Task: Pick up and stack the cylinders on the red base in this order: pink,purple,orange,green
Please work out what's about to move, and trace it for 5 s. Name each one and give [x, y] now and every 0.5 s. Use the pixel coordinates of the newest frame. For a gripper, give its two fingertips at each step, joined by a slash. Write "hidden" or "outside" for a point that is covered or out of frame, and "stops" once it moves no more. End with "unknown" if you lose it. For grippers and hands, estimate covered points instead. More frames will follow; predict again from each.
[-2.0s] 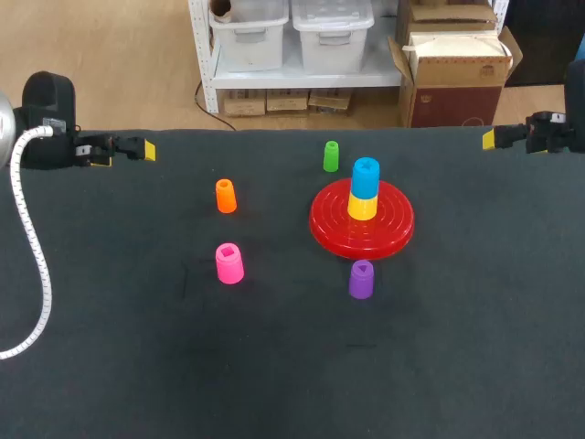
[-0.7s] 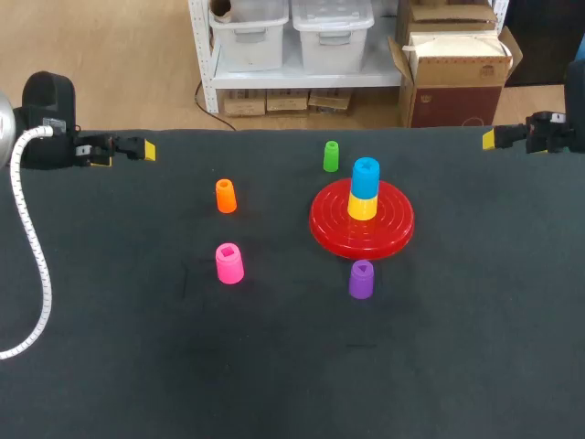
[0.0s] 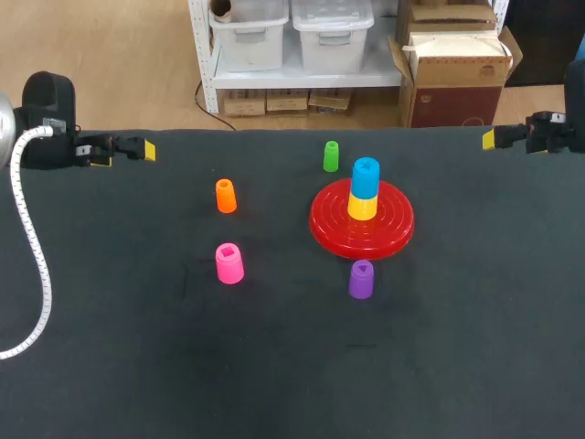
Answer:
left gripper: [154, 153]/[112, 162] [188, 162]/[143, 164] [210, 180]/[175, 155] [165, 192]/[154, 154] [133, 193]/[134, 158] [131, 190]/[131, 157] [138, 183]/[130, 155] stops
right gripper: [484, 142]/[527, 148] [484, 142]/[527, 148] [484, 142]/[527, 148] [484, 142]/[527, 148] [484, 142]/[527, 148] [484, 142]/[527, 148] [484, 142]/[527, 148] [466, 141]/[509, 145] [379, 137]/[418, 130] [292, 133]/[327, 115] [248, 175]/[270, 146]

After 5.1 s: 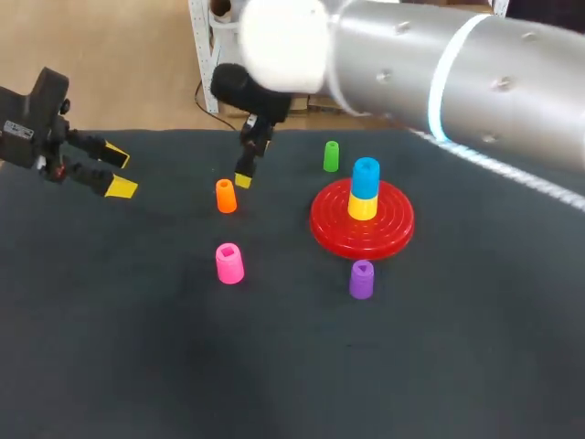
pink cylinder: [229, 263] [229, 263] [229, 263] [229, 263] [229, 263] [229, 263] [230, 264] [236, 244] [273, 200] [343, 167] [362, 158]
right gripper: [241, 186]/[261, 155] [250, 184]/[251, 149] [243, 213]/[245, 174] [237, 241]/[239, 198] [233, 270]/[230, 230] [229, 278]/[228, 238] [226, 273]/[228, 243] [231, 246]/[236, 228] [266, 200]/[277, 183] [336, 166]/[355, 149] [355, 156]/[375, 139]

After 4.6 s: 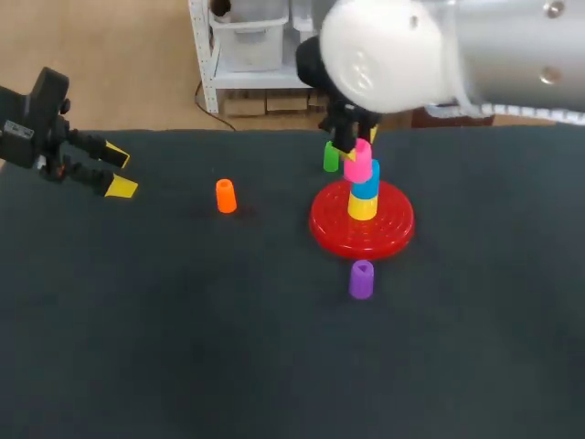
pink cylinder: [357, 161] [363, 158] [368, 154] [368, 159] [367, 160] [367, 158] [367, 158] [367, 158] [367, 158] hidden hidden
right gripper: [350, 159]/[370, 142] [357, 155]/[376, 138] [363, 151]/[382, 135] [362, 156]/[382, 140] [354, 157]/[379, 134] [331, 145]/[363, 114] [314, 130]/[350, 97] [310, 133]/[347, 105] [288, 142]/[314, 109] [295, 175]/[315, 138] [309, 215]/[328, 174]

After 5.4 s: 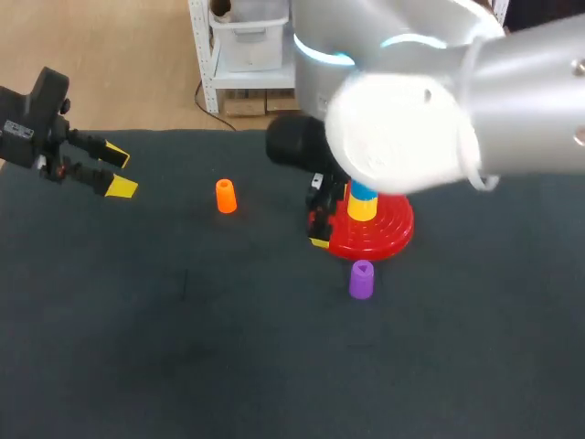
purple cylinder: [362, 279] [362, 279] [362, 279] [362, 279] [362, 279] [362, 279] [362, 279] [369, 212] [378, 160] [383, 132] [376, 134]
right gripper: [321, 247]/[338, 203] [321, 255]/[342, 213] [347, 291]/[373, 249] [353, 299]/[383, 255] [354, 296]/[384, 260] [355, 291]/[382, 261] [355, 285]/[377, 261] [360, 217]/[382, 197] [371, 166]/[392, 144] [378, 134]/[397, 113] [370, 137]/[388, 117]

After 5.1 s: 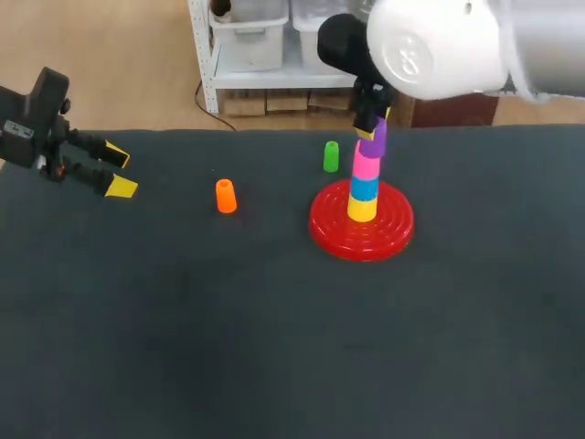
right gripper: [367, 139]/[385, 119] [364, 135]/[381, 116] [356, 141]/[378, 115] [337, 139]/[368, 102] [323, 142]/[359, 109] [282, 155]/[329, 132] [291, 151]/[336, 129] [294, 153]/[337, 129] [249, 162]/[287, 133] [215, 189]/[246, 155] [214, 203]/[244, 169]

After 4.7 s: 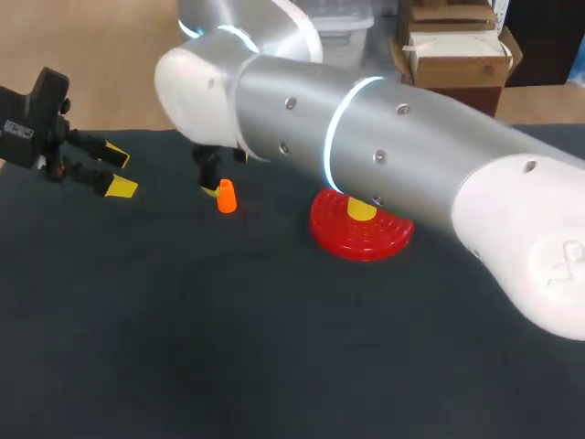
orange cylinder: [226, 196] [226, 196] [226, 196] [227, 193] [245, 167] [280, 119] [321, 112] [361, 106] [368, 102] [369, 101] [371, 99]
right gripper: [214, 197]/[245, 163] [214, 208]/[243, 174] [219, 198]/[237, 181] [223, 191]/[238, 178] [240, 162]/[255, 149] [274, 112]/[290, 99] [314, 105]/[333, 93] [355, 98]/[375, 86] [364, 95]/[385, 84] [367, 94]/[388, 85] [372, 93]/[392, 84]

